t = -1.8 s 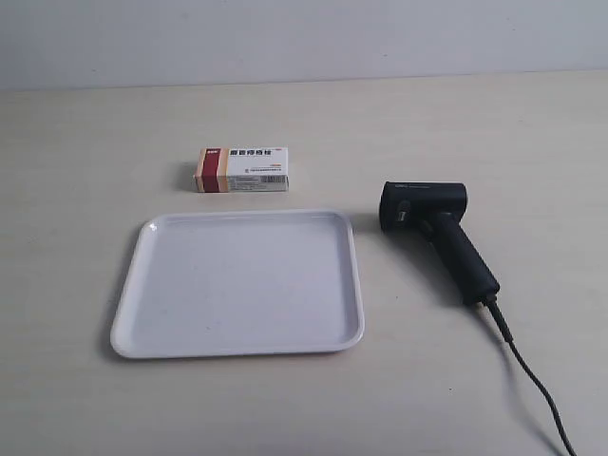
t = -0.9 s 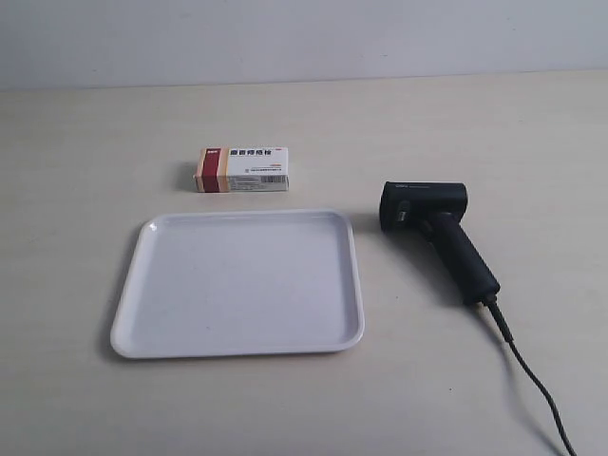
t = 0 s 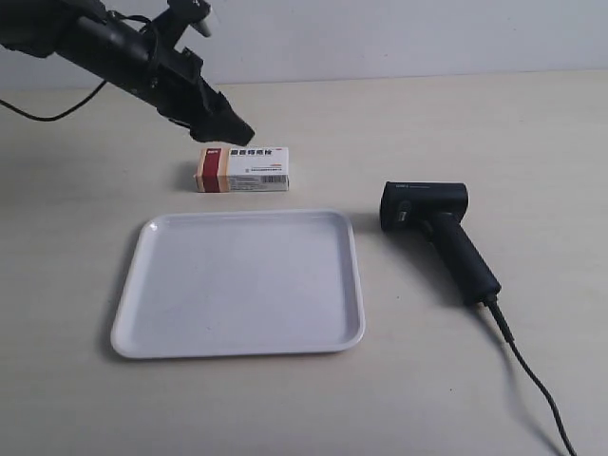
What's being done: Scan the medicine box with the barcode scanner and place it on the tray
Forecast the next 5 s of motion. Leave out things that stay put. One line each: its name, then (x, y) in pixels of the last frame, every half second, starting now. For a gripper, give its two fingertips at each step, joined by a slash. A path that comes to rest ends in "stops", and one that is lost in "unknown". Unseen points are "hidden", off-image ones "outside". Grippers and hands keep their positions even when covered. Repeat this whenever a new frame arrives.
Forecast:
white and red medicine box: (242, 170) (243, 157) (245, 140) (250, 122) (258, 148) (254, 157) (250, 166) (241, 175) (245, 180) (240, 219) (237, 235)
black corded barcode scanner: (441, 237) (441, 237) (441, 237) (441, 237) (443, 235) (453, 225) (463, 215) (470, 212) (462, 225) (449, 246) (441, 253)
robot's left gripper: (223, 114)/(247, 144) (232, 149)/(251, 198) (238, 151)/(249, 185) (236, 110)/(239, 133) (228, 152)/(232, 184) (224, 150)/(229, 182) (225, 152)/(229, 184) (224, 181)/(224, 212) (228, 174)/(231, 204) (236, 223)/(240, 250) (233, 162)/(253, 243)
robot's right gripper: outside outside outside outside (451, 197)/(510, 203) (410, 220)/(474, 216) (418, 220)/(464, 214) (446, 201)/(496, 183) (434, 211)/(484, 205) (419, 230)/(467, 223) (403, 239)/(456, 232)

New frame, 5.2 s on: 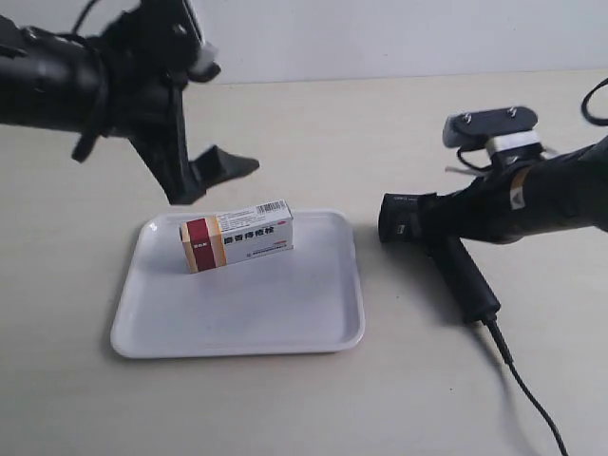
robot's left gripper: (217, 79)/(250, 173) (88, 48)/(92, 52) (39, 226)/(44, 230) outside outside outside stops
robot's right gripper: (409, 219)/(482, 212) (573, 65)/(582, 64) outside outside outside outside outside outside outside outside outside

